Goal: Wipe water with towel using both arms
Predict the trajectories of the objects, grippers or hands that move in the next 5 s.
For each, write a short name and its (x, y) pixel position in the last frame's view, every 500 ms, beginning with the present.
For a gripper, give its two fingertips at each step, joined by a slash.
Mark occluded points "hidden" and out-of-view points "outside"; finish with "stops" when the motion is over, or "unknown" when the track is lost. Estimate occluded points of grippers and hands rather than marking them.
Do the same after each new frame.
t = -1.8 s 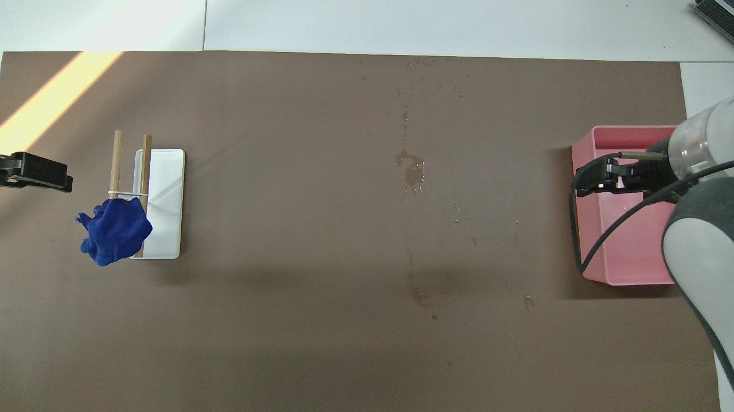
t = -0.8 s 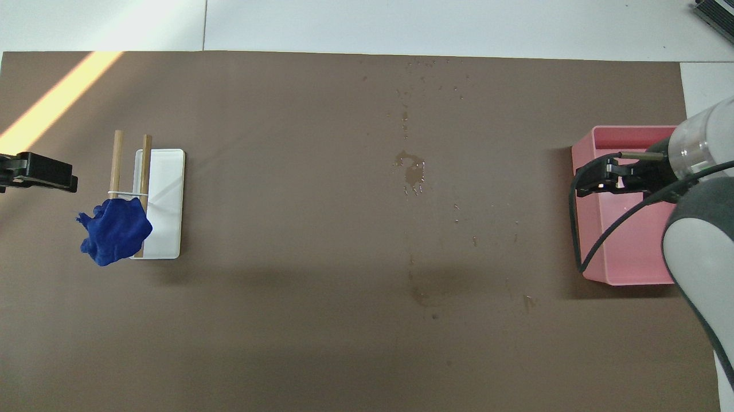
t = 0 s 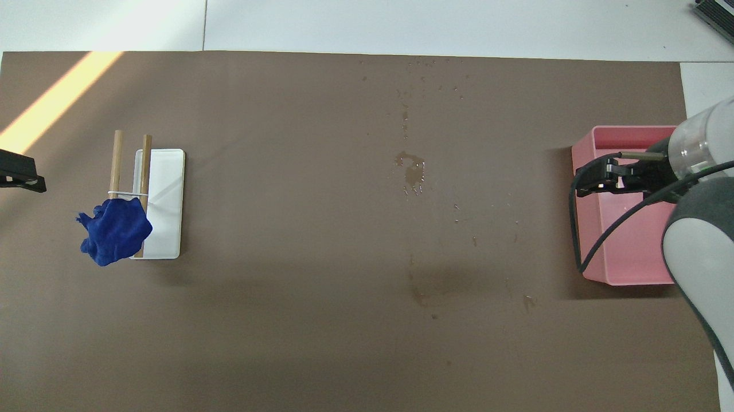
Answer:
blue towel: (115, 231) (115, 231) (115, 231) (115, 231) (116, 231) (113, 230) (104, 226) (100, 224) (158, 226) (244, 227) (323, 220)
left gripper: (46, 187)/(38, 185) (66, 193)/(36, 221) (87, 199)/(48, 243) (106, 203)/(72, 245) (115, 207)/(86, 240) (108, 209)/(87, 229) (90, 207)/(79, 218) (83, 202)/(78, 209) (140, 204)/(136, 211) (222, 210)/(219, 218) (281, 207)/(279, 215)
right gripper: (576, 188)/(579, 192) (576, 188)/(579, 192) (576, 188)/(579, 192) (576, 188)/(579, 192) (576, 188)/(579, 192) (576, 188)/(579, 192) (576, 188)/(579, 192) (576, 188)/(579, 192) (572, 189)/(581, 193) (561, 190)/(584, 197) (475, 181)/(518, 226)

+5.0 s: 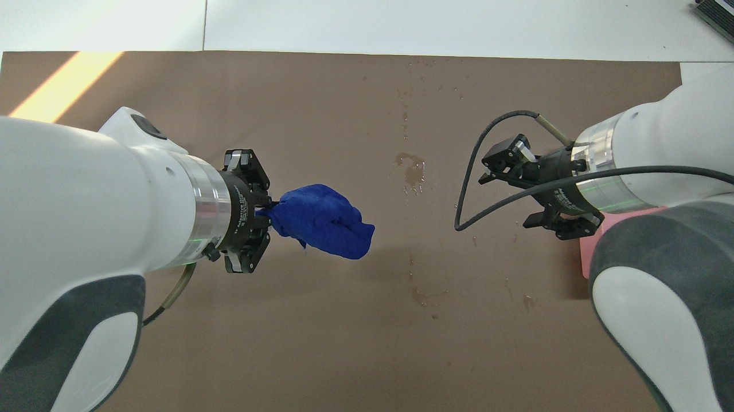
blue towel: (322, 221) (334, 215) (345, 209) (355, 206) (363, 206) (362, 206) (358, 211) (359, 203) (365, 186) (380, 153) (403, 136)
left gripper: (280, 207)/(278, 215) (298, 200)/(295, 211) (318, 196)/(317, 208) (344, 200)/(344, 210) (359, 203)/(360, 213) (358, 202)/(359, 214) (333, 166)/(338, 225) (223, 147)/(214, 217) (115, 144)/(86, 210) (67, 173)/(18, 208) (54, 196)/(21, 204)
right gripper: (479, 182)/(524, 225) (415, 175)/(445, 230) (364, 170)/(383, 234) (353, 174)/(367, 235) (353, 193)/(359, 224) (353, 203)/(356, 212) (355, 203)/(357, 212) (360, 195)/(362, 203) (366, 178)/(369, 186) (380, 145)/(382, 153) (401, 127)/(404, 135)

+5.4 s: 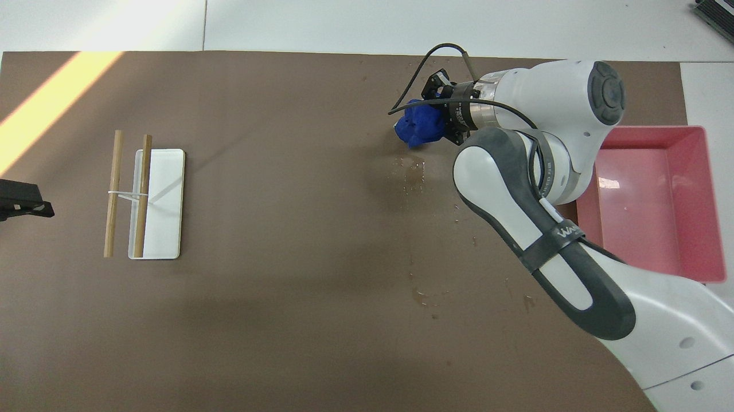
blue towel: (421, 124) (404, 145) (409, 151) (412, 160) (414, 181) (422, 220) (440, 242) (461, 215) (463, 147) (507, 129) (604, 159)
left gripper: (54, 213)/(39, 211) (78, 205)/(71, 203) (82, 211)/(77, 208) (86, 210)/(82, 207) (90, 207)/(85, 204) (92, 204)/(88, 202) (99, 203)/(95, 200) stops
right gripper: (420, 114)/(422, 122) (400, 136)/(403, 144) (406, 142)/(407, 150) (409, 154)/(409, 162) (413, 178)/(413, 187) (424, 218)/(425, 226) (441, 235)/(444, 243) (460, 203)/(464, 211) (463, 136)/(467, 144) (510, 116)/(513, 124) (610, 144)/(613, 153)

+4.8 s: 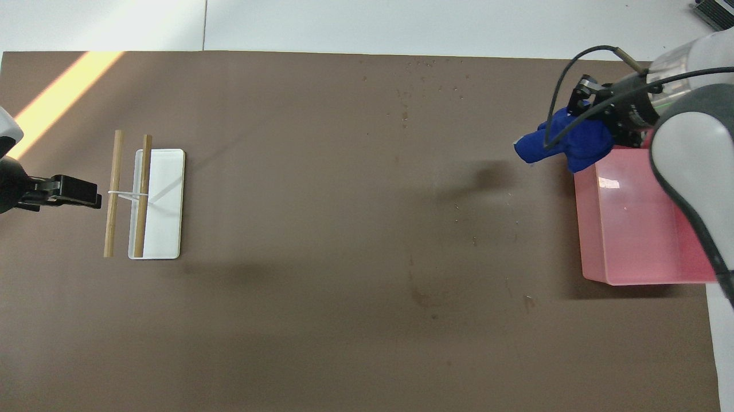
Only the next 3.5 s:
blue towel: (570, 140) (664, 193) (666, 232) (653, 237) (631, 245) stops
right gripper: (576, 126)/(579, 134) (670, 177)/(672, 186) (672, 220)/(673, 228) (655, 223)/(661, 232) (627, 209)/(634, 211) (577, 204)/(582, 208) (565, 194)/(569, 199) (580, 188)/(583, 193)

